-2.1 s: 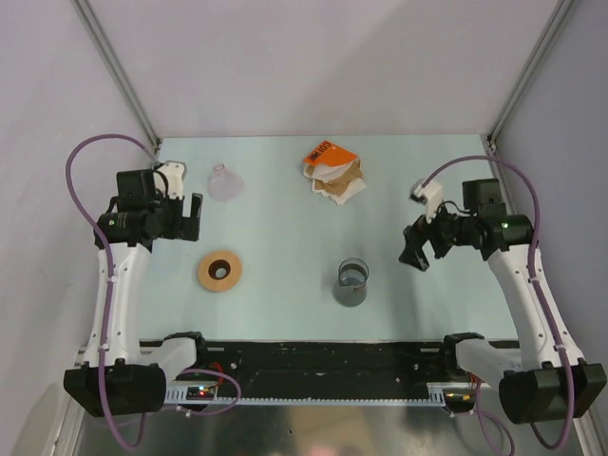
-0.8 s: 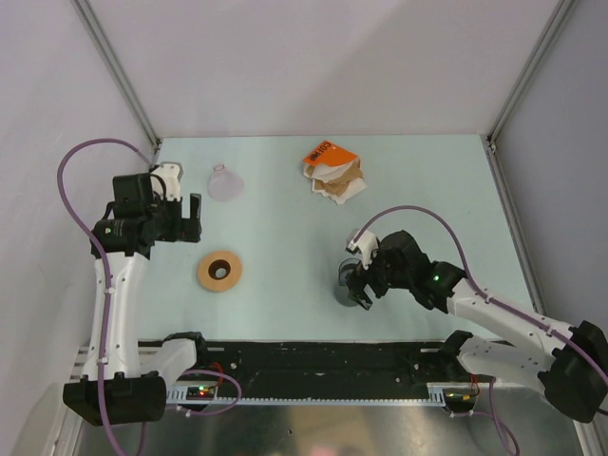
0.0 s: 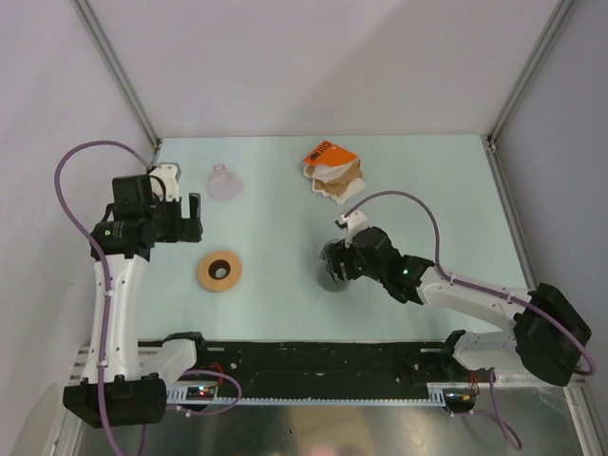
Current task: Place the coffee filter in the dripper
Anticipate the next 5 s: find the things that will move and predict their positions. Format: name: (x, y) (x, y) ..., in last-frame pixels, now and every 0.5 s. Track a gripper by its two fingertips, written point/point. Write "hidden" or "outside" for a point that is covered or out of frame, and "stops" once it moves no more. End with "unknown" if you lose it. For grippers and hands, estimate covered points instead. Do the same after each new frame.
wooden ring holder: (219, 271) (219, 271) (219, 271) (219, 271) (219, 271) (222, 264) (226, 255) (251, 231) (293, 237) (316, 236) (329, 228)
robot's left gripper: (165, 227)/(201, 229) (166, 236)/(202, 237) (172, 241)/(206, 245) (182, 271)/(207, 265) (193, 273)/(210, 264) (203, 272)/(210, 268) (209, 260)/(209, 260) (230, 230)/(230, 230) (282, 236)/(282, 236) (294, 231)/(294, 231) (308, 229)/(308, 229)
robot's right gripper: (327, 267)/(348, 255) (313, 266)/(341, 253) (321, 265)/(349, 249) (340, 255)/(366, 236) (358, 257)/(382, 243) (358, 255)/(381, 240) (358, 252)/(381, 237) (368, 247)/(391, 237) (376, 253)/(398, 244) (379, 254)/(401, 246) (380, 257)/(402, 248)

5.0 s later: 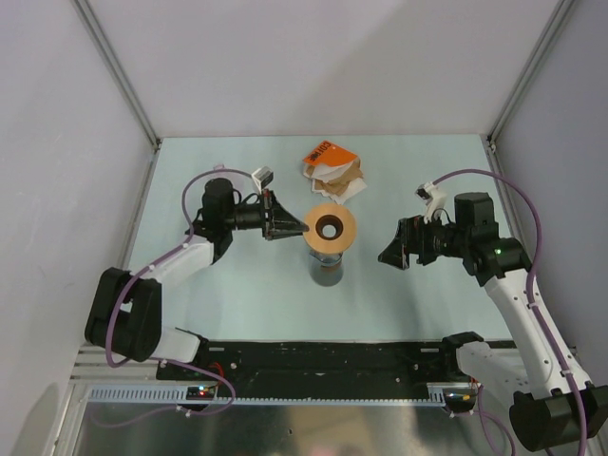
wooden ring holder: (329, 228) (328, 239) (326, 247) (325, 249) (325, 250) (325, 250) (325, 250) (325, 250) (329, 251) stops
robot's left gripper: (308, 230)/(308, 230) (309, 237)/(309, 237) (306, 247)/(306, 247) (307, 244)/(307, 244) (304, 252)/(308, 247) (300, 254)/(309, 243) (286, 251)/(288, 250) (294, 253)/(296, 253) (302, 254)/(304, 253) (303, 250)/(309, 250) (300, 253)/(309, 251)
robot's right gripper: (380, 257)/(402, 248) (381, 256)/(403, 248) (382, 257)/(403, 249) (382, 258)/(404, 250) (382, 257)/(403, 249) (381, 256)/(403, 249) (381, 256)/(403, 249) (381, 256)/(403, 249) (381, 256)/(403, 249) (381, 257)/(402, 250) (362, 261)/(379, 259)

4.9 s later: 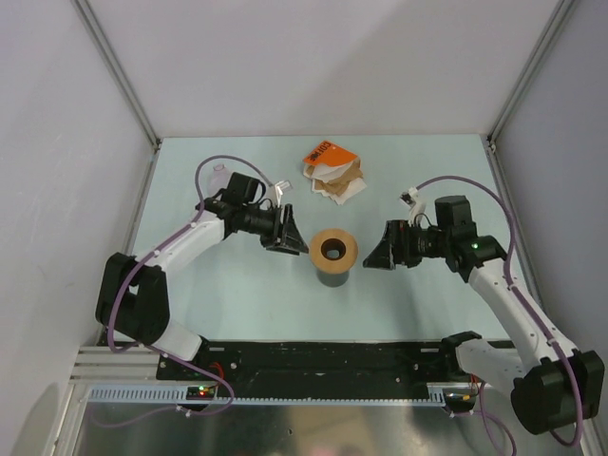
robot's left gripper: (300, 252)/(308, 251) (305, 252)/(313, 250) (311, 254)/(318, 252) (313, 254)/(319, 252) (315, 252)/(320, 250) (315, 251)/(324, 249) (290, 244)/(309, 236) (192, 157)/(220, 157) (197, 161)/(217, 163) (204, 162)/(218, 163) (208, 168)/(218, 168)
robot's right gripper: (364, 262)/(381, 259) (353, 254)/(366, 253) (350, 256)/(361, 256) (349, 253)/(358, 253) (352, 250)/(358, 251) (354, 249)/(360, 250) (357, 245)/(373, 248) (369, 231)/(387, 229) stops

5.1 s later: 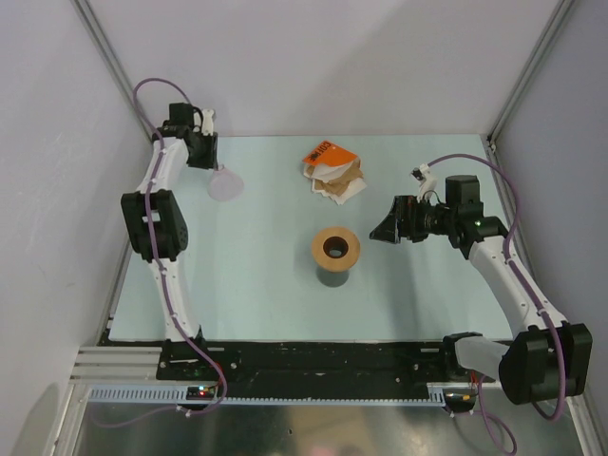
clear pink dripper cone: (225, 183) (225, 186) (234, 176) (261, 157) (288, 156) (304, 176) (326, 217) (337, 227) (335, 223) (328, 226) (324, 210)
robot's left gripper: (209, 168)/(217, 168) (215, 168)/(218, 169) (214, 164)/(214, 164) (239, 149)/(239, 149) (266, 153)/(266, 153) (252, 165)/(266, 158) (249, 147)/(277, 165) (290, 187)/(310, 212) (312, 204)/(321, 215) (317, 211)/(317, 211) (309, 199)/(309, 199)
robot's right gripper: (371, 234)/(390, 232) (371, 231)/(390, 228) (365, 216)/(383, 216) (324, 174)/(336, 176) (301, 163)/(309, 162) (321, 168)/(321, 168) (340, 242)/(340, 242) (349, 248)/(349, 248) (347, 240)/(347, 240) (354, 251)/(339, 218) (394, 238)/(410, 195)

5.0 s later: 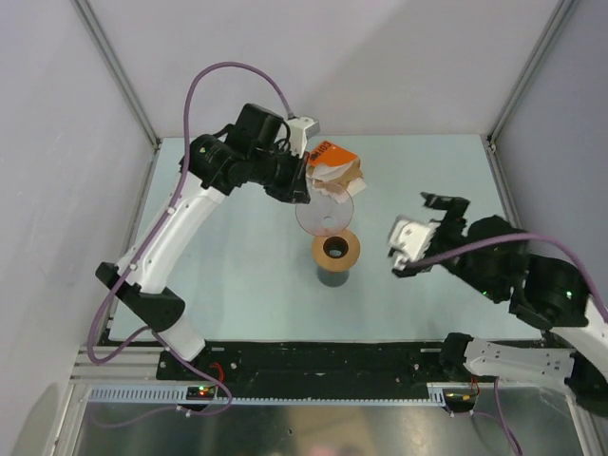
clear pink dripper cone: (324, 209) (325, 226) (333, 227) (335, 230) (337, 234) stops
robot's left gripper: (309, 200)/(309, 200) (309, 226)/(309, 226) (315, 222)/(315, 222) (317, 229)/(317, 229) (319, 229)/(319, 229) (320, 230)/(320, 230) (323, 229)/(323, 229) (323, 229)/(323, 229) (321, 227)/(323, 227) (312, 218)/(326, 221) (313, 227)/(321, 229)
robot's right gripper: (399, 235)/(418, 193) (393, 235)/(417, 216) (368, 222)/(382, 218) (358, 228)/(369, 226) (356, 233)/(361, 233) stops

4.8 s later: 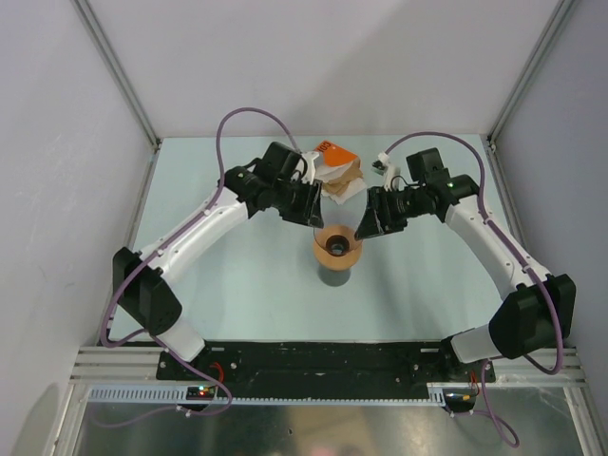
white paper coffee filter: (331, 170) (331, 170) (331, 170) (331, 170) (331, 170) (331, 170) (331, 170) (330, 172) (327, 178) (306, 167) (292, 133)
robot's left gripper: (312, 223)/(322, 225) (307, 225)/(326, 230) (259, 167)/(288, 167) (275, 182)/(285, 172) (301, 175)/(304, 168) (305, 179)/(309, 171) (311, 181)/(315, 174) (315, 172)/(315, 172) (310, 186)/(310, 186) (292, 164)/(292, 164) (279, 141)/(279, 141)
robot's right gripper: (355, 237)/(366, 235) (352, 236)/(365, 235) (375, 180)/(390, 179) (372, 175)/(388, 181) (377, 174)/(394, 178) (377, 176)/(395, 180) (378, 177)/(396, 181) (378, 178)/(396, 182) (378, 179)/(396, 183) (382, 165)/(401, 165) (340, 186)/(359, 153)

